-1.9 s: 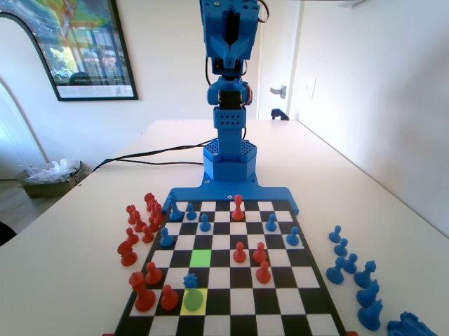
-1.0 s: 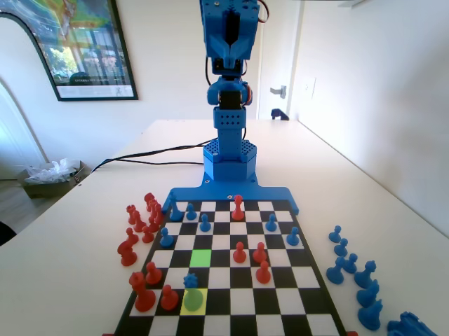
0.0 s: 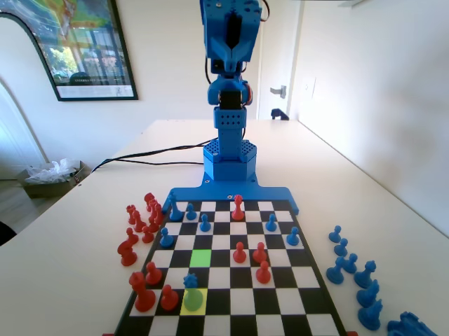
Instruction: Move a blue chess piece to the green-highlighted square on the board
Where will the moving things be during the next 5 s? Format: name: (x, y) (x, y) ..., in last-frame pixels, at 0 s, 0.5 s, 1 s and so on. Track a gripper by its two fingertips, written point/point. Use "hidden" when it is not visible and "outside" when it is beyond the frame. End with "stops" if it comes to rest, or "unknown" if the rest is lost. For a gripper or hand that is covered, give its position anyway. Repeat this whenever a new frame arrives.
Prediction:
gripper: (225, 91)/(225, 91) (214, 104)/(215, 104) (199, 175)/(199, 175) (169, 261)/(169, 261) (186, 278)/(199, 280) (185, 287)/(198, 289) (181, 297)/(194, 299) (193, 299)/(206, 300) (193, 301)/(205, 303) (193, 301)/(205, 302) (189, 302)/(201, 304)

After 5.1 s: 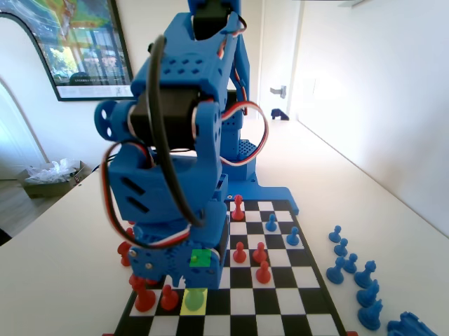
blue chess queen: (193, 292) (193, 292) (198, 277) (204, 263) (209, 248) (206, 248) (203, 249) stops
gripper: (188, 303)/(200, 305) (191, 303)/(196, 304) (192, 297)/(197, 297) (208, 262)/(212, 262) (201, 255)/(205, 255) (197, 254)/(201, 254) (196, 257)/(202, 258) (195, 254)/(205, 254) (179, 200)/(179, 200) (214, 94)/(214, 94) (231, 96)/(231, 96)

